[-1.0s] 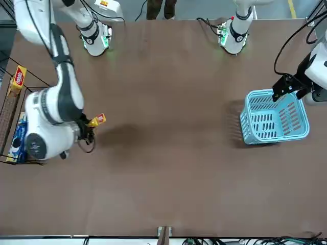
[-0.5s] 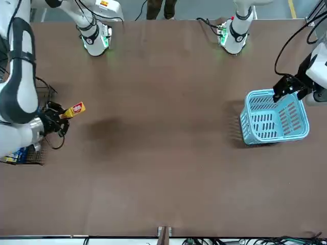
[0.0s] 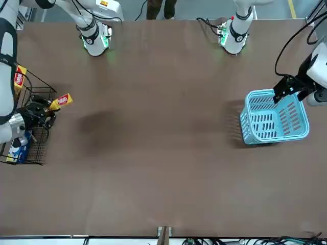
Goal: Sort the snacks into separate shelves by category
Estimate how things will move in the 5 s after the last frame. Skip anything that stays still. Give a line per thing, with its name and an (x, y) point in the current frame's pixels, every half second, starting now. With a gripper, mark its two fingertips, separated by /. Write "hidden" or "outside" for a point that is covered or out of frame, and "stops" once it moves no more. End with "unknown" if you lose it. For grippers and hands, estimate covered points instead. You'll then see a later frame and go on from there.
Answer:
yellow snack pack with red logo: (58, 103) (51, 86) (46, 78) (40, 77) (30, 80) (20, 83) (14, 87) (12, 91) (10, 93) (9, 97) (9, 100)
left gripper: (51, 103)/(55, 110) (43, 87)/(49, 93) (39, 82)/(45, 86) (34, 82)/(41, 86) (24, 85)/(32, 88) (14, 88)/(23, 91) (7, 93)/(17, 96) (6, 97)/(16, 99) (4, 99)/(14, 101) (3, 102)/(13, 104) (2, 104)/(13, 106)

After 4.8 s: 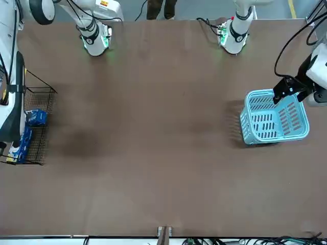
yellow snack pack with red logo: (9, 99) (9, 102) hidden hidden hidden hidden (8, 117) stops
left gripper: (3, 103)/(13, 105) (2, 106)/(13, 108) (1, 112)/(15, 114) (1, 119)/(16, 121) (4, 125)/(19, 127) (16, 134)/(35, 137) (29, 142)/(50, 146) (31, 126)/(56, 131) (19, 108)/(45, 110) (10, 101)/(35, 101) (10, 98)/(34, 99)
right gripper: (275, 104)/(299, 102) (275, 104)/(299, 102) (275, 104)/(299, 102) (275, 104)/(299, 102) (276, 104)/(300, 101) (278, 103)/(302, 101) (279, 103)/(304, 100) (282, 100)/(307, 97) (283, 99)/(308, 95) stops

